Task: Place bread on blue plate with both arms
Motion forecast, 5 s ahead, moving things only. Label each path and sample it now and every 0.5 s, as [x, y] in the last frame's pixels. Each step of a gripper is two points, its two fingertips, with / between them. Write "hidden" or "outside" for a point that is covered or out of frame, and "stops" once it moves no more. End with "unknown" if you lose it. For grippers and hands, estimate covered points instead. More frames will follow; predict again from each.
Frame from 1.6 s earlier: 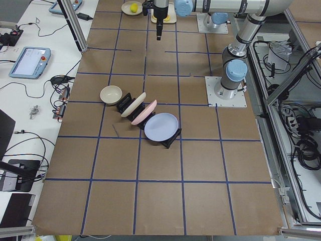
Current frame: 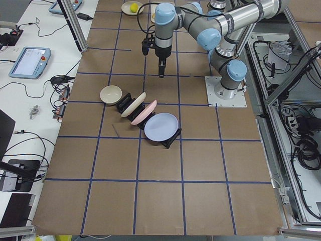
blue plate: [161, 127] [161, 127] [161, 127] [161, 127] [162, 126] [162, 125] [169, 109] [174, 89] [167, 69] [157, 55] [151, 50]
yellow bread: [161, 17] [161, 17] [161, 17] [161, 17] [162, 17] [162, 17] [161, 16] [160, 13] [156, 9] [151, 8] [147, 9]
left gripper: [161, 78]/[161, 74] [169, 115]/[169, 111] [155, 136]/[157, 131] [149, 147]/[151, 142] [149, 145]/[151, 142] [149, 144]/[151, 142] [154, 131]/[156, 129] [160, 111]/[161, 109] [157, 86]/[158, 85] [150, 68]/[151, 67] [147, 60]/[147, 59]
right gripper: outside outside outside [157, 15]/[157, 12] [158, 17]/[158, 14] [158, 19]/[158, 16] [158, 18]/[158, 15] [157, 14]/[157, 12] [152, 11]/[152, 8] [147, 10]/[147, 7] [144, 10]/[144, 8]

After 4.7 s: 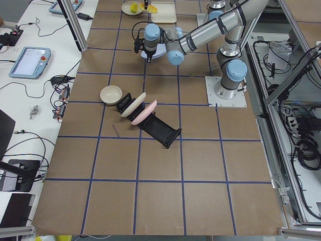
yellow bread: [149, 8] [146, 9] [147, 16] [147, 24] [148, 32] [148, 40] [148, 46] stops
left gripper: [148, 63]/[149, 61] [146, 59]/[147, 58] [143, 67]/[144, 65] [140, 76]/[141, 73] [143, 73]/[143, 70] [146, 68]/[145, 66] [148, 63]/[146, 61] [149, 58]/[147, 55] [151, 55]/[149, 52] [154, 53]/[152, 50] [156, 51]/[155, 48]
right gripper: [146, 10]/[146, 7] [144, 11]/[144, 8] [144, 18]/[144, 15] [145, 26]/[145, 23] [145, 34]/[145, 31] [146, 42]/[146, 39] [146, 48]/[146, 45] outside outside outside outside

